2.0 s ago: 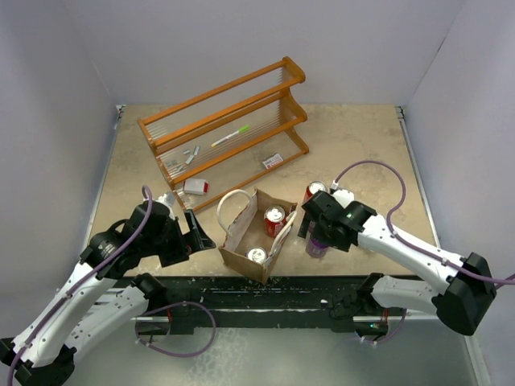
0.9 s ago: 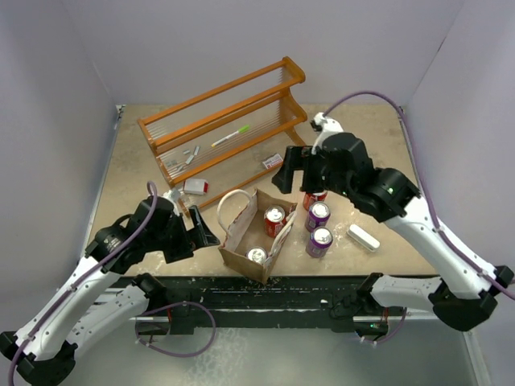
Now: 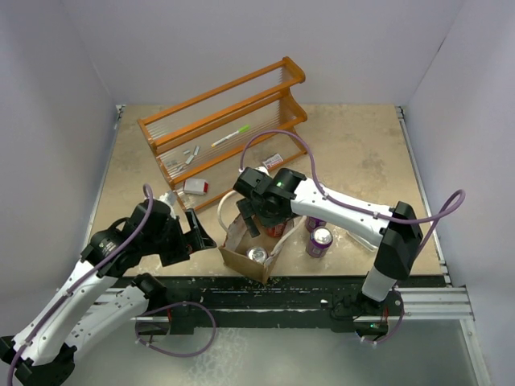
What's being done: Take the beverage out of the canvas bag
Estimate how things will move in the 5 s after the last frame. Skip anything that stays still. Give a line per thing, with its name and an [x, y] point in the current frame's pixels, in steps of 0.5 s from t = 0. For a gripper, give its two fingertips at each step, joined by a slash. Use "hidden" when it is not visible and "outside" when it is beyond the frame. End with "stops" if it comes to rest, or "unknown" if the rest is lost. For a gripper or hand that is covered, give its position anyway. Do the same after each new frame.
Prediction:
red cola can: [274, 221] [274, 221] [276, 220] [277, 220] [278, 220] [276, 220] [267, 221] [257, 223] [260, 204] [284, 175] hidden
robot's right gripper: [259, 232]/[286, 218] [261, 224]/[289, 212] [260, 226]/[287, 215] [264, 224]/[291, 216] [265, 223]/[289, 215] [268, 222]/[287, 215] [260, 223]/[280, 217] [251, 223]/[269, 219] [258, 203]/[278, 199] [292, 178]/[315, 178] [307, 177]/[330, 178]

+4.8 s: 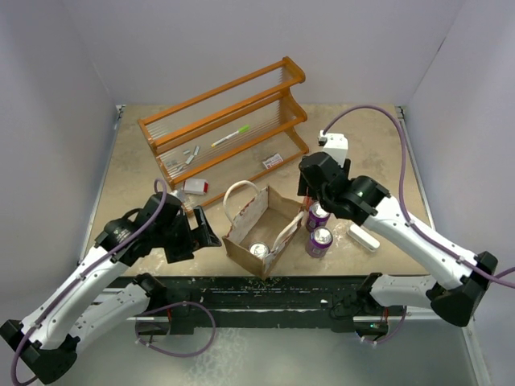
robot's left gripper: [194, 255]/[220, 243] [189, 252]/[216, 242] [185, 248]/[214, 240] [186, 242]/[216, 237] [186, 242]/[216, 237] [186, 242]/[215, 237] [189, 246]/[217, 239] [196, 239]/[223, 230] [199, 241]/[225, 231] [198, 247]/[223, 236] [198, 251]/[222, 240]
robot's right gripper: [305, 181]/[328, 182] [305, 162]/[327, 164] [303, 166]/[322, 167] [304, 172]/[323, 174] [305, 178]/[324, 180] [299, 172]/[326, 174] [303, 175]/[332, 176] [291, 167]/[318, 170] [242, 194]/[267, 194] [234, 231]/[262, 231] [235, 240]/[263, 238]

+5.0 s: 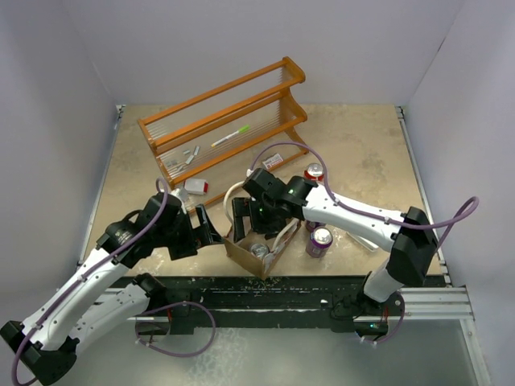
purple soda can: [259, 257] [259, 257] [258, 259] [259, 260] [259, 261] [256, 253] [253, 231] [252, 216] [277, 192] [325, 180] [355, 192]
robot's left gripper: [198, 251]/[222, 240] [198, 253]/[223, 242] [198, 253]/[223, 242] [198, 253]/[223, 242] [200, 253]/[224, 242] [201, 253]/[225, 242] [202, 253]/[227, 242] [205, 250]/[230, 240] [207, 249]/[232, 239] [208, 242]/[234, 234] [209, 237]/[235, 229]
robot's right gripper: [235, 241]/[264, 239] [246, 243]/[274, 239] [244, 261]/[273, 252] [247, 265]/[271, 258] [250, 266]/[271, 259] [244, 255]/[264, 249] [243, 232]/[263, 230] [248, 215]/[267, 215] [272, 189]/[293, 189] [319, 170]/[343, 173] [344, 186]/[365, 192]

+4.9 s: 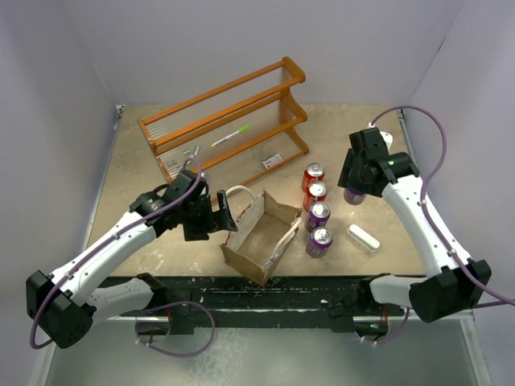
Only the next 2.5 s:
purple soda can: [356, 191] [346, 200] stops
robot's left gripper: [209, 237]/[236, 229] [204, 231]/[231, 224] [201, 221]/[228, 214] [190, 198]/[218, 193] [143, 140]/[178, 140] [96, 147]/[132, 146]
robot's right gripper: [345, 184]/[367, 190] [335, 197]/[355, 202] [331, 195]/[354, 200] [342, 179]/[372, 186] [395, 140]/[433, 137] [400, 158]/[437, 156]

